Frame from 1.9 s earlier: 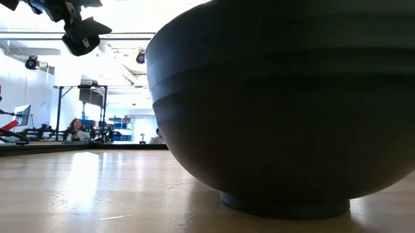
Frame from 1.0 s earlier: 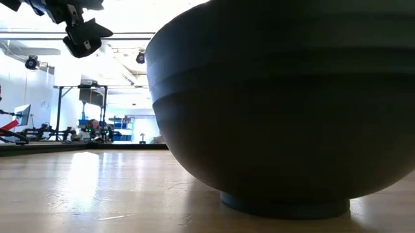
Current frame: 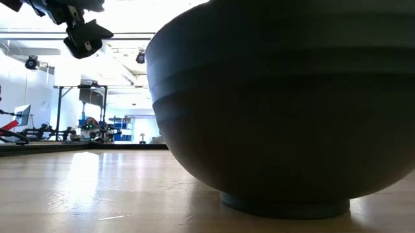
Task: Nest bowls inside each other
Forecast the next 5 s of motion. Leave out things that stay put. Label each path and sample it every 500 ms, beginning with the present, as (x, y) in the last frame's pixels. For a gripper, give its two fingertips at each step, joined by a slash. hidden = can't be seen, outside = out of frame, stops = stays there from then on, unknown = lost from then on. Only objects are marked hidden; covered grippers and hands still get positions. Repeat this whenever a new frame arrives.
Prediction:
robot's left gripper: (111, 33)/(104, 12) (111, 33)/(104, 13) (110, 33)/(103, 12) (108, 34)/(100, 12) (116, 43)/(109, 23) (125, 41)/(118, 20) (128, 39)/(121, 17) (130, 34)/(123, 12) (130, 32)/(124, 10) (131, 28)/(123, 5) (121, 6)/outside
robot's right gripper: (206, 36)/(206, 36) (204, 40)/(204, 40) (226, 32)/(226, 32) (316, 16)/(316, 16) (364, 48)/(366, 50) (389, 58)/(399, 68) (407, 95)/(411, 102) outside (322, 34)/(322, 34) outside outside

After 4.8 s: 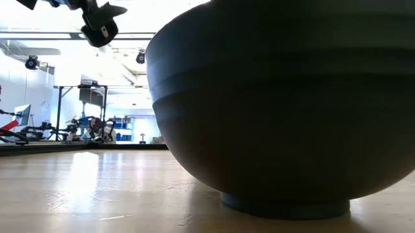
robot's left gripper: (126, 8)/outside (120, 8)/outside (122, 14)/outside (125, 20)/outside (126, 20)/outside (125, 19)/outside (124, 18)/outside (125, 21)/outside stops
robot's right gripper: outside outside (230, 4)/(230, 4) (241, 21)/(241, 21) (242, 29)/(242, 29) (251, 46)/(248, 49) (225, 2)/(223, 13) (199, 24)/(200, 27) (216, 25)/(216, 27) (224, 30)/(224, 32) (238, 19)/(238, 22)

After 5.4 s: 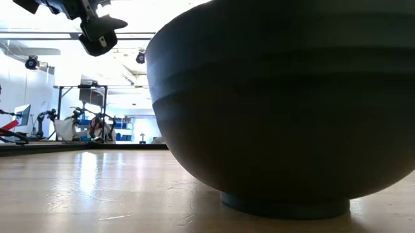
robot's left gripper: (124, 22)/outside (124, 25)/(115, 1) (122, 22)/outside (124, 25)/(118, 1) (138, 40)/(137, 19) (145, 48)/(145, 27) (142, 41)/(141, 20) (140, 38)/(137, 16) (138, 32)/(134, 9) (131, 22)/outside (129, 19)/outside
robot's right gripper: outside outside outside outside/(407, 2) outside outside outside outside (229, 5)/(229, 5) (247, 46)/(247, 46) (250, 59)/(250, 60)

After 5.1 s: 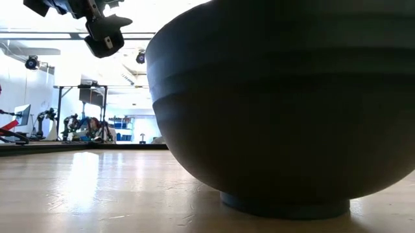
robot's left gripper: (128, 19)/outside (127, 16)/outside (26, 9)/outside outside outside outside (34, 2)/(34, 2) outside (232, 43)/(232, 43) (223, 64)/(223, 64) (217, 69)/(220, 65)
robot's right gripper: (249, 59)/(251, 60) (245, 27)/(252, 34) (251, 15)/(255, 20) outside/(258, 3) outside outside outside outside outside outside outside

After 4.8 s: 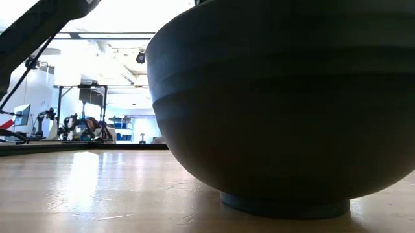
robot's left gripper: (218, 69)/(219, 68) (213, 66)/(221, 55) (203, 27)/(210, 15) (198, 25)/(204, 11) (196, 45)/(200, 29) (194, 24)/(198, 4) (191, 27)/(194, 9) (158, 17)/outside (105, 56)/(84, 19) (99, 79)/(78, 41) (89, 78)/(59, 39)
robot's right gripper: outside outside (268, 6)/(270, 11) (257, 30)/(259, 35) outside/(258, 1) (260, 8)/(261, 14) (262, 32)/(264, 37) outside outside (358, 2)/(377, 39) (314, 75)/(342, 96)

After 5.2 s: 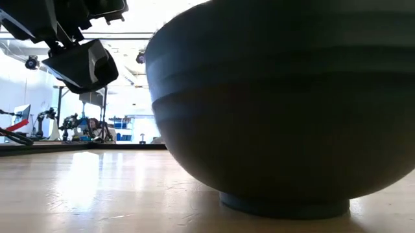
black ribbed bowl: (292, 98) (272, 37) (256, 1) (239, 5) (244, 23) stops
robot's left gripper: (87, 77)/(56, 35) (99, 69)/(76, 30) (114, 68)/(99, 37) (130, 68)/(123, 40) (136, 62)/(130, 32) (135, 62)/(130, 33) (136, 62)/(131, 32) (179, 4)/outside outside outside outside
robot's right gripper: (335, 97)/(349, 107) outside (256, 14)/(256, 14) (243, 28)/(243, 28) (245, 48)/(245, 48) (247, 44)/(249, 47) outside outside outside outside outside

